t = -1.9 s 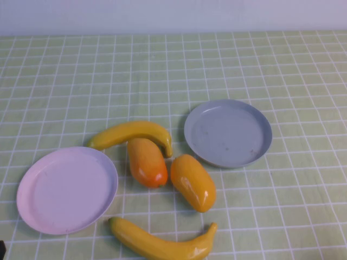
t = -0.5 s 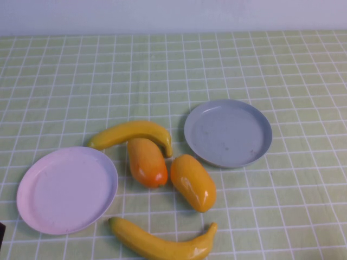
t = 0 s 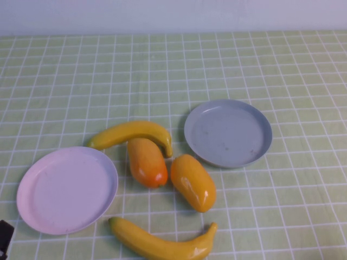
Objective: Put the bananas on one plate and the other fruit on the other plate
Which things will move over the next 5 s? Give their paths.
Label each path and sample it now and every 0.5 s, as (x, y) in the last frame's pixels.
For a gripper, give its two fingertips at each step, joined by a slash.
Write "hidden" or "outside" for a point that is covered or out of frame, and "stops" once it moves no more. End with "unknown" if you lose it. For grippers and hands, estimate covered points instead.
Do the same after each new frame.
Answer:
red-orange mango: (147, 162) (147, 162) (147, 162) (147, 162) (147, 162) (147, 163) (134, 163) (112, 162) (74, 178) (47, 191) (43, 186)
robot's left gripper: (4, 230)/(4, 230) (29, 196)/(29, 196) (131, 153)/(131, 153) (168, 138)/(168, 138) (133, 133)/(166, 137) (132, 154)/(167, 155) (134, 158)/(162, 160) (133, 140)/(161, 146) (61, 178)/(92, 183) (36, 176)/(67, 180) (33, 170)/(69, 179)

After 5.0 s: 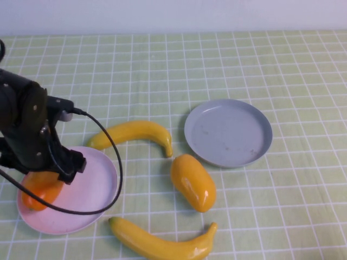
red-orange mango: (43, 186) (50, 184) (50, 184) (50, 184) hidden hidden (53, 185) (50, 186) (41, 184) (49, 183) (49, 185)
yellow-orange mango: (193, 183) (193, 183) (194, 182) (195, 181) (194, 183) (192, 185) (182, 175) (91, 189) (82, 194) (87, 194) (89, 194)
robot's left gripper: (33, 170)/(69, 179) (154, 151)/(190, 152) (191, 176)/(228, 176) (177, 177)/(215, 177) (174, 175)/(211, 176) (177, 186)/(211, 188) (172, 170)/(200, 178) (82, 180)/(111, 187) (67, 180)/(104, 186) (81, 150)/(98, 153) (36, 208)/(37, 208)

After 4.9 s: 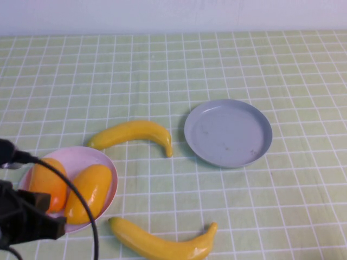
robot's left gripper: (45, 199)/(46, 199) (9, 219)/(9, 219) (5, 203)/(6, 203) outside outside stops
robot's right gripper: outside outside outside outside outside outside outside outside outside (276, 203)/(277, 202) outside/(194, 232)

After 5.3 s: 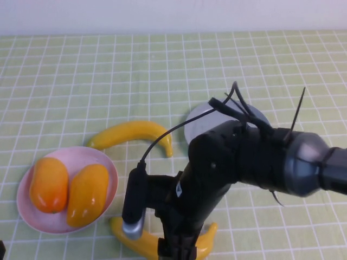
yellow banana: (163, 245) (162, 240) (209, 171) (245, 118) (242, 125) stops
yellow banana: (133, 134) (133, 134) (133, 134) (133, 134) (133, 134) (133, 134) (133, 134) (132, 135) (146, 121) (201, 107) (211, 120)
robot's right gripper: (166, 259)/(169, 226) (164, 259)/(166, 241) (174, 156)/(189, 147) (235, 122)/(250, 119) (222, 126)/(252, 119) (140, 121)/(145, 97) (132, 140)/(136, 118) (139, 146)/(142, 126) (141, 120)/(151, 109) (208, 116)/(224, 111) (210, 129)/(226, 125)

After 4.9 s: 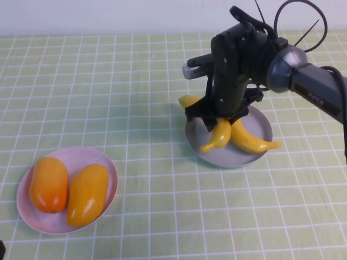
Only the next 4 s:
yellow banana: (210, 118) (212, 127) stops
robot's right gripper: (212, 127)/(227, 123) (207, 131)/(233, 124) (231, 108)/(232, 108) (335, 161)/(335, 161) outside outside outside outside outside

